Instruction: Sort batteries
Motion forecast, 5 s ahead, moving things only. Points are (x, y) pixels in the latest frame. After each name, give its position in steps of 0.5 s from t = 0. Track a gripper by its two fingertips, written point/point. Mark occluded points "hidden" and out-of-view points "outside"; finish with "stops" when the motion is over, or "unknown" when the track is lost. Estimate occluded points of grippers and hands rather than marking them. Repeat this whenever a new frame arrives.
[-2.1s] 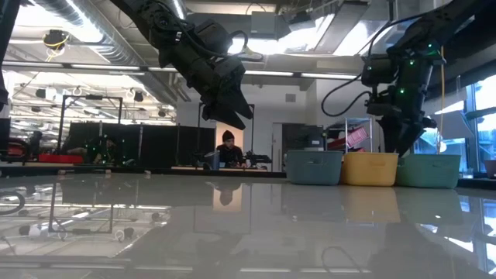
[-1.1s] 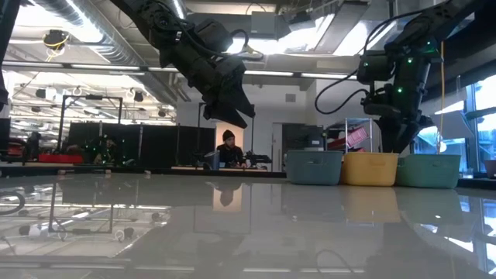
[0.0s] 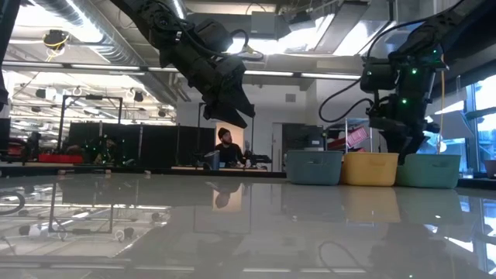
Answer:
small battery: (148, 173) (148, 173) (148, 173) (148, 173) (148, 173) (146, 173) (164, 163) (212, 137) (260, 111) (311, 109) (363, 123)
robot's left gripper: (245, 126)/(252, 116) (243, 127)/(250, 117) (187, 129)/(201, 127) (152, 144)/(170, 143) (140, 168)/(158, 168) (138, 178)/(152, 177) (144, 178)/(145, 178) (161, 164)/(162, 164) (246, 125)/(246, 123) (308, 93)/(308, 91) (358, 126)/(359, 124)
robot's right gripper: (393, 165)/(402, 164) (391, 156)/(400, 155) (364, 116)/(373, 118) (357, 102)/(364, 107) (359, 103)/(366, 108) (362, 106)/(369, 111) (364, 112)/(371, 116) (364, 111)/(371, 116) (347, 89)/(351, 100) (350, 93)/(357, 101) (368, 82)/(375, 89)

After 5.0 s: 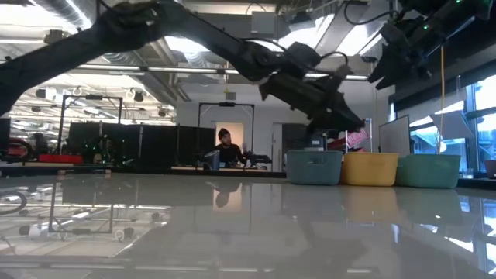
small battery: (363, 123) (354, 146) (356, 143) hidden hidden hidden hidden hidden hidden hidden hidden
robot's left gripper: (358, 126)/(359, 124) (350, 144)/(351, 144) (350, 145)/(353, 143) (346, 148)/(354, 143) (329, 135)/(337, 129) (220, 125)/(223, 124) (153, 121)/(160, 121) (111, 150)/(119, 152) (111, 158)/(117, 160) (110, 158)/(117, 160) (122, 160)/(126, 160)
robot's right gripper: (368, 82)/(375, 89) (368, 81)/(375, 87) (368, 81)/(376, 88) (369, 82)/(376, 88) (372, 85)/(380, 91) (373, 86)/(380, 92) (373, 98)/(379, 104) (366, 91)/(371, 99) stops

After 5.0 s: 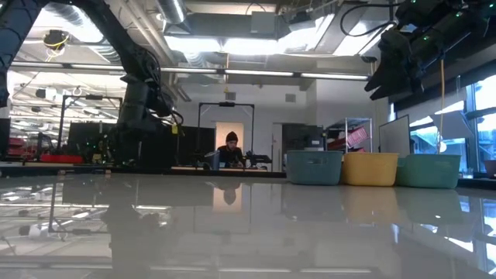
small battery: (108, 171) (108, 171) (108, 171) (118, 166) (168, 139) (219, 112) (266, 84) (301, 53) (315, 44) (315, 49) (315, 51)
robot's left gripper: (122, 160)/(126, 160) (112, 155)/(114, 157) (101, 168)/(102, 171) (106, 174)/(106, 175) (111, 172)/(111, 172) (180, 141)/(180, 141) (276, 62)/(276, 61) (309, 32)/(309, 31) (313, 34)/(313, 33) (313, 41)/(313, 40) (313, 42)/(314, 41)
robot's right gripper: (365, 90)/(371, 99) (365, 90)/(371, 99) (365, 90)/(371, 99) (365, 90)/(371, 99) (365, 90)/(371, 99) (365, 89)/(371, 98) (353, 70)/(354, 82) (344, 34)/(339, 51) (324, 47)/(318, 66) (319, 39)/(313, 58) (312, 45)/(307, 64)

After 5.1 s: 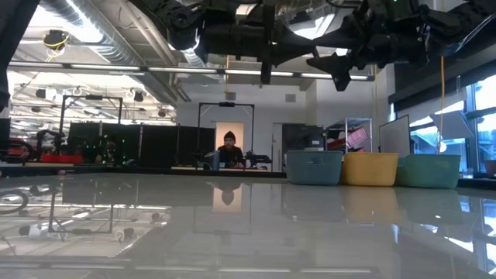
small battery: (315, 52) (315, 52) (315, 53) (326, 82) (357, 139) hidden hidden hidden hidden hidden hidden
robot's left gripper: (313, 46)/(313, 44) (312, 49)/(312, 47) (311, 54)/(313, 47) (287, 82)/(291, 68) (245, 130)/(251, 121) (232, 139)/(238, 131) (226, 141)/(232, 134) (185, 150)/(191, 147) (155, 149)/(160, 150) (153, 148)/(159, 150) (100, 153)/(105, 158)
robot's right gripper: (312, 43)/(306, 62) (310, 48)/(308, 56) (310, 52)/(309, 53) (319, 70)/(319, 72) (357, 138)/(359, 139) (357, 155)/(359, 156) (356, 154)/(361, 158) (342, 132)/(346, 136) (336, 125)/(340, 130) stops

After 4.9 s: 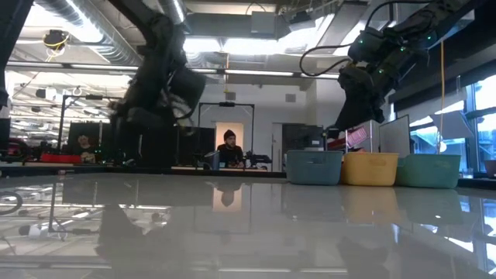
robot's left gripper: (112, 148)/(117, 153) (70, 156)/(72, 162) (91, 152)/(86, 156) (74, 158)/(63, 160) (81, 158)/(64, 159) (82, 163)/(61, 162) (83, 164)/(64, 166) (86, 173)/(69, 174) (83, 167)/(65, 167) (83, 137)/(84, 139) (72, 124)/(70, 127)
robot's right gripper: (337, 125)/(340, 130) (331, 122)/(333, 127) (319, 111)/(321, 116) (321, 112)/(323, 118) (322, 114)/(324, 119) (322, 115)/(324, 120) (330, 121)/(332, 126) (337, 126)/(339, 131) (335, 123)/(337, 129) (319, 101)/(320, 109) (306, 87)/(306, 95)

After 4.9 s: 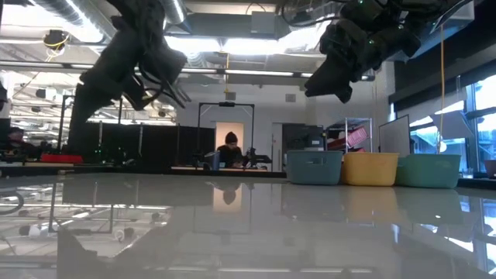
robot's left gripper: (74, 126)/(73, 128) (70, 122)/(54, 122) (54, 117)/(27, 111) (13, 142)/outside (11, 159)/outside (17, 163)/outside (56, 162)/(23, 159) (34, 168)/outside (52, 144)/(40, 145) (16, 136)/(14, 138) outside
robot's right gripper: (306, 87)/(306, 95) (306, 88)/(306, 95) (306, 94)/(308, 104) (284, 92)/(285, 98) (283, 97)/(285, 104) (281, 95)/(283, 102) (286, 102)/(287, 108) (294, 111)/(295, 116) (294, 111)/(295, 116) (290, 108)/(291, 113) (285, 104)/(286, 109)

